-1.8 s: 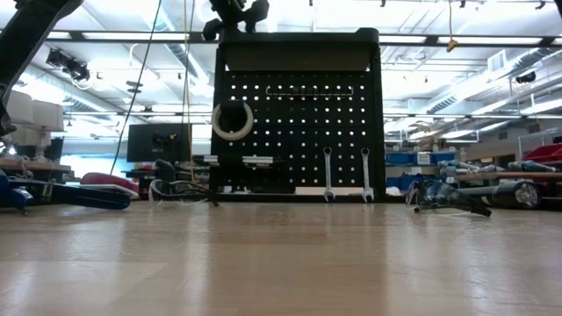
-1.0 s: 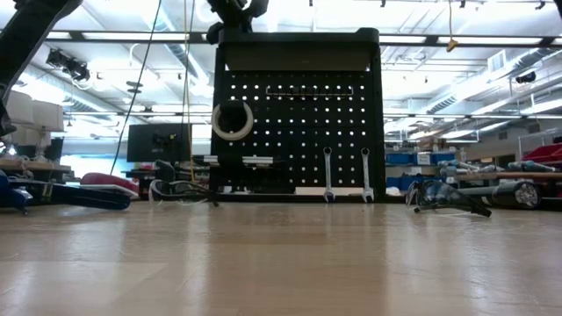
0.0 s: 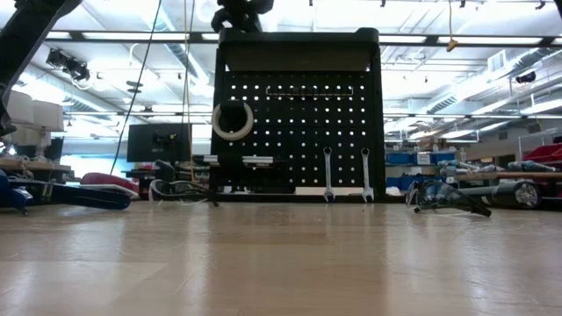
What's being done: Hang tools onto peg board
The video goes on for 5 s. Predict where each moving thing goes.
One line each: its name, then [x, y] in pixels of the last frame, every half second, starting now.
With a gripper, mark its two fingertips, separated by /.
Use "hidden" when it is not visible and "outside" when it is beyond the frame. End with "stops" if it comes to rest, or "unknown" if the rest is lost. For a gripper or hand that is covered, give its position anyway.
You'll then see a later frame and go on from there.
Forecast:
robot's left gripper: [260, 33]/[263, 32] [246, 20]/[248, 21] [237, 24]/[238, 26] [232, 43]/[233, 46] [258, 42]/[259, 44] [253, 35]/[254, 37] [244, 17]/[244, 17] [243, 31]/[243, 32] [246, 39]/[246, 39] [254, 40]/[254, 40] [263, 32]/[263, 32]

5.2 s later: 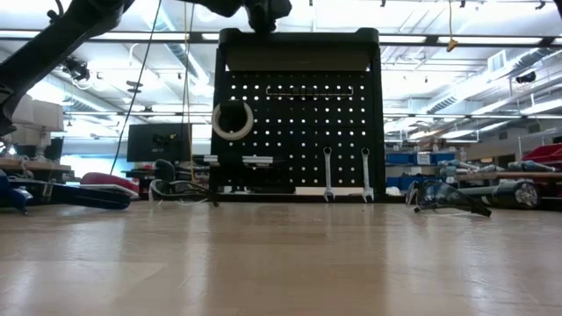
robot's left gripper: [265, 29]/[265, 29] [252, 18]/[252, 18] outside outside [249, 27]/[250, 26] [252, 23]/[255, 21] [261, 29]/[262, 29] [257, 28]/[258, 28] [256, 26]/[257, 25] [255, 34]/[261, 34] [230, 22]/[240, 25]
robot's right gripper: outside outside outside outside outside outside [298, 6]/[305, 15] [308, 23]/[314, 33] [302, 24]/[309, 33] [292, 9]/[299, 19] [290, 6]/[297, 17]

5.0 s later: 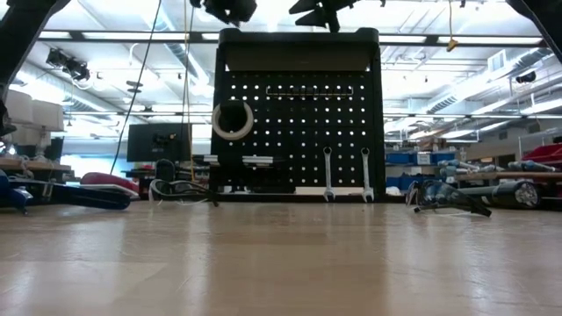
robot's left gripper: [230, 22]/[240, 25] [224, 28]/[227, 35] [235, 34]/[239, 41] [245, 34]/[249, 41] [245, 18]/[250, 26] [271, 11]/[275, 18] [260, 28]/[264, 35] [262, 33]/[266, 40] [259, 32]/[265, 38] outside/[260, 5] outside
robot's right gripper: [290, 6]/[297, 17] outside/[304, 3] outside outside outside outside outside outside outside outside outside/[309, 2]

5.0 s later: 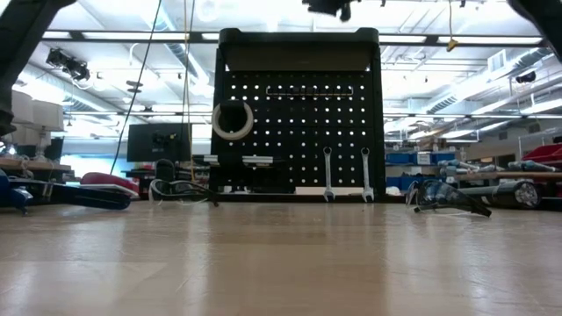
robot's right gripper: outside/[309, 2] [304, 30]/[309, 38] [307, 37]/[311, 44] outside/[319, 7] [321, 30]/[327, 36] [320, 31]/[325, 37] [313, 37]/[318, 44] [320, 45]/[325, 50] [319, 44]/[320, 44] [320, 4]/[322, 5] [313, 15]/[315, 15]

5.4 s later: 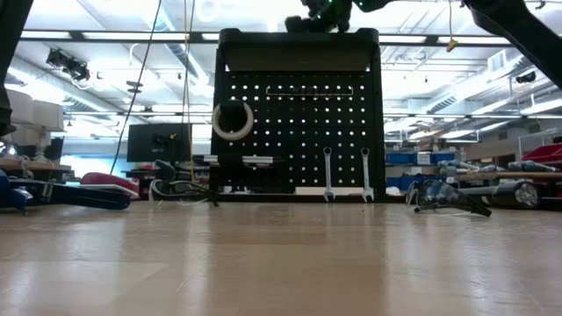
robot's left gripper: outside outside outside outside outside outside outside outside outside outside [251, 5]/[254, 4]
robot's right gripper: [308, 35]/[309, 34] [329, 38]/[329, 37] [302, 35]/[302, 34] [301, 18]/[302, 17] [295, 9]/[295, 8] outside outside outside outside outside outside

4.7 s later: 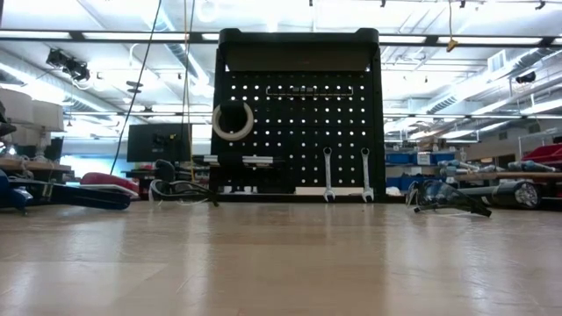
robot's left gripper: outside [253, 9]/[255, 8] [248, 12]/[251, 13] [248, 29]/[250, 31] [249, 35]/[250, 38] [246, 24]/[248, 27] [259, 33]/[259, 35] [274, 13]/[274, 14] [284, 6]/[285, 7] [290, 17]/[291, 17] [293, 30]/[297, 28]

